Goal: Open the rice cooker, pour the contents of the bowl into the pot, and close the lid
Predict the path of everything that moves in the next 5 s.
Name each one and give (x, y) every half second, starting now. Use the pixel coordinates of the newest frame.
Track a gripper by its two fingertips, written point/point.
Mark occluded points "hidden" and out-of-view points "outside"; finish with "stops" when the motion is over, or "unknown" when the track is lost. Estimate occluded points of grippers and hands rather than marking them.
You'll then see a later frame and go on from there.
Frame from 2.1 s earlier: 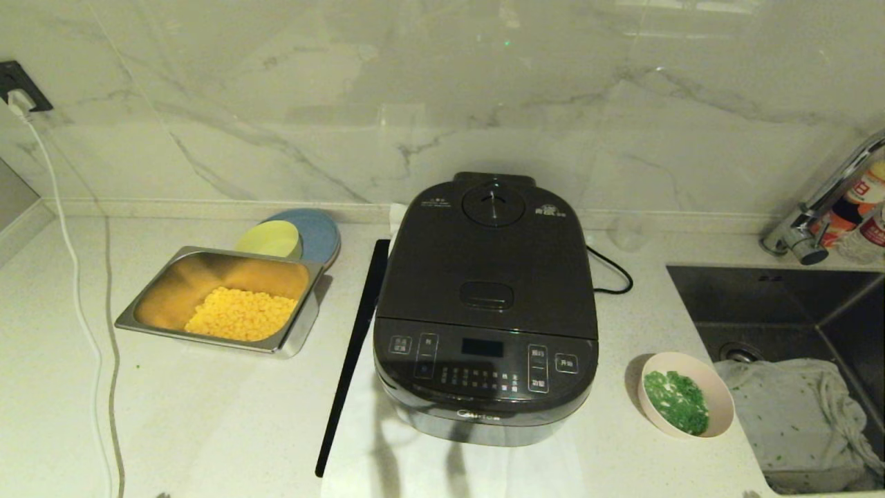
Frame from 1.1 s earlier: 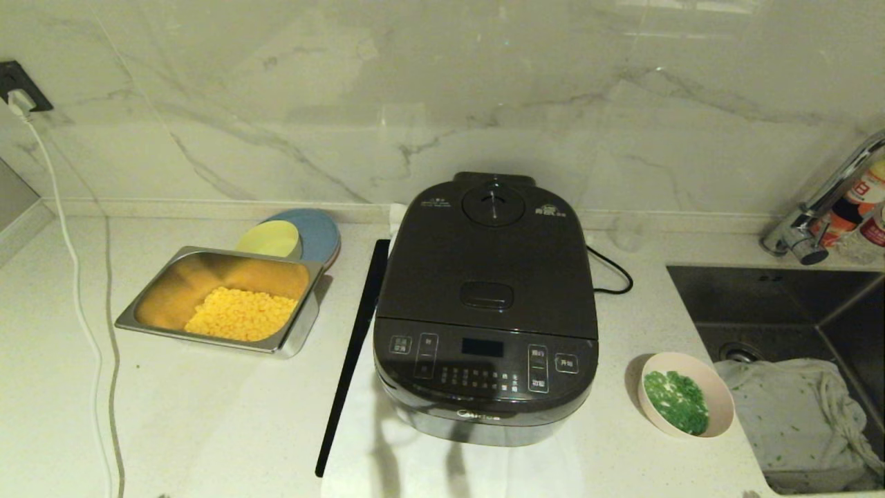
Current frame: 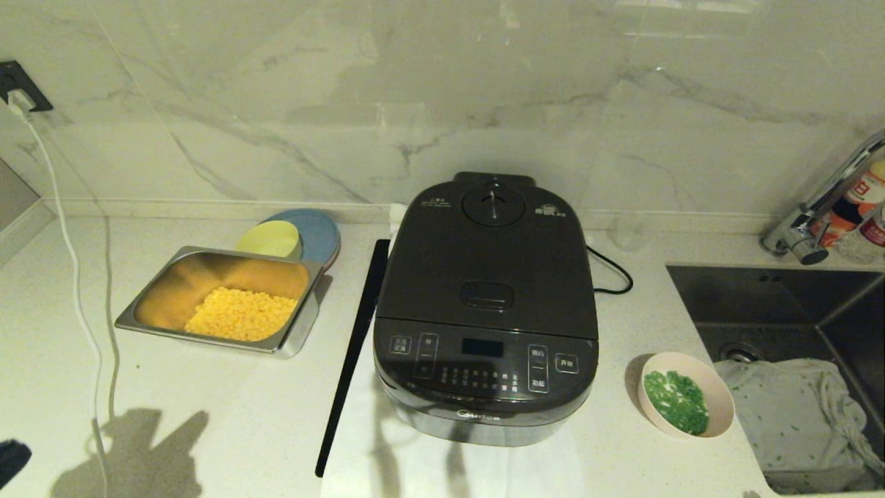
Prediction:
robot's left gripper: (37, 446)/(38, 447) (197, 286)/(198, 286) (392, 297)/(392, 297) (482, 331)/(483, 331) (481, 343)/(482, 343) (486, 338)/(487, 338) (487, 341)/(488, 341) (474, 340)/(475, 341) (480, 310)/(481, 310) (485, 310)/(486, 310) (480, 303)/(481, 303)

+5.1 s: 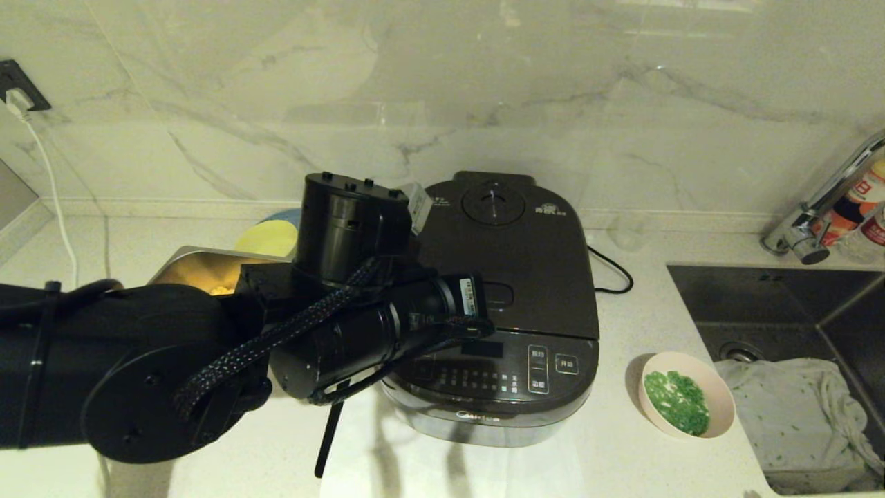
rice cooker lid: (488, 259) (497, 190) (507, 112) (509, 105) (509, 107) (509, 107) (509, 106) (510, 99) (510, 86) stops
robot's left gripper: (481, 302)/(482, 302) (477, 266)/(479, 266) (417, 102)/(418, 101) (338, 107)/(339, 106) (411, 238)/(412, 238) (491, 170)/(492, 170) (507, 131)/(508, 131) (506, 115)/(507, 115) (504, 100)/(505, 99) (508, 119)/(509, 119) (503, 125)/(504, 125)

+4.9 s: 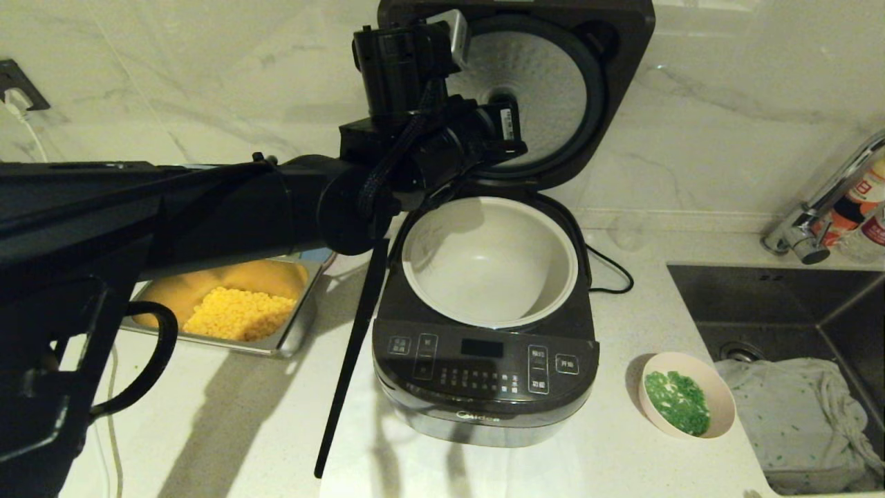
robot's left gripper: (504, 126)/(505, 126) (486, 85)/(488, 85) (388, 164)/(389, 164) (51, 223)/(52, 223) outside outside outside outside outside outside outside

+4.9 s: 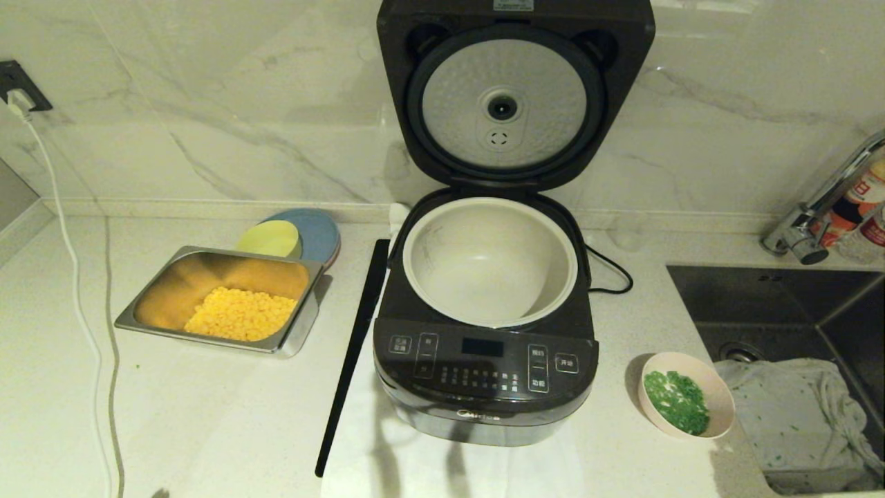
robot's right gripper: outside outside outside (877, 226)/(879, 227) (847, 219)/(849, 219) (832, 209)/(833, 209) (819, 208)/(820, 208) (816, 211)/(818, 211) (820, 228)/(821, 228) (834, 213)/(835, 213) (824, 255)/(826, 255)

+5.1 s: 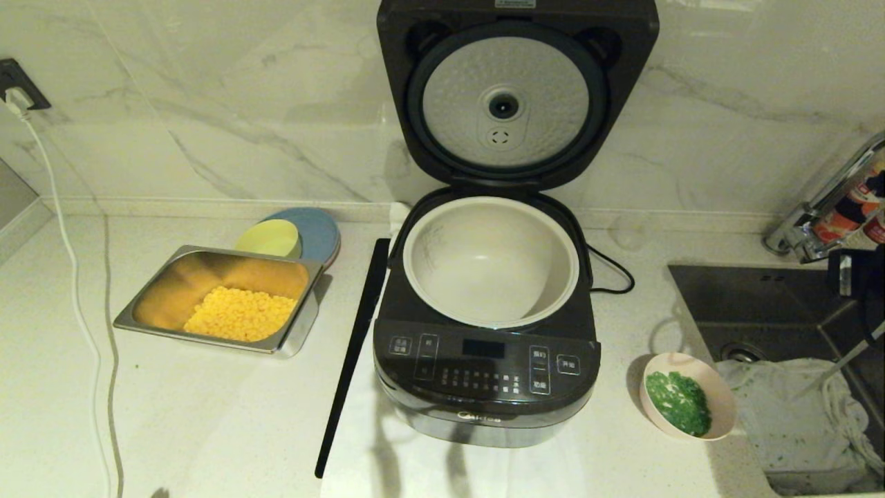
pink bowl of chopped scallions: (686, 396) (686, 396) (686, 396) (686, 396) (686, 396) (686, 396) (688, 394) (701, 386) (727, 374) (766, 361) (831, 355)
robot's right gripper: (822, 271)/(824, 271) (815, 423)/(817, 424) (745, 426)/(796, 432) (702, 401)/(766, 413) (690, 393)/(757, 409) (682, 389)/(749, 406) (691, 393)/(731, 403) (705, 395)/(711, 397) (724, 384)/(729, 385) (783, 373)/(788, 376) (848, 371)/(852, 374)

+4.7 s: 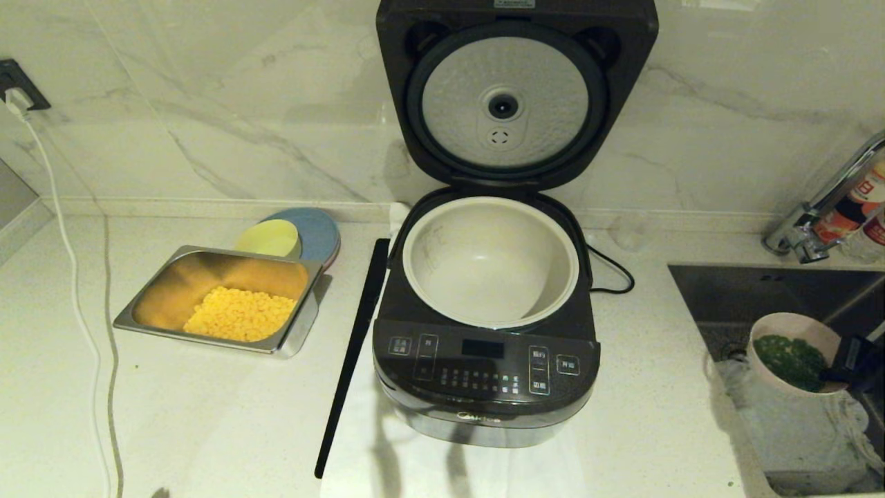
pink bowl of chopped scallions: (798, 354) (858, 355) (884, 350) (884, 344) (884, 338) (841, 328) (799, 318) (755, 305) (707, 280) (658, 255) (598, 257)
robot's right gripper: (814, 370)/(818, 373) (871, 375)/(874, 378) outside outside (880, 357)/(883, 360) (872, 367)/(875, 370) (821, 358)/(825, 361) (772, 318)/(776, 320) (723, 292)/(728, 294) (678, 262)/(682, 263) (614, 263)/(618, 264)

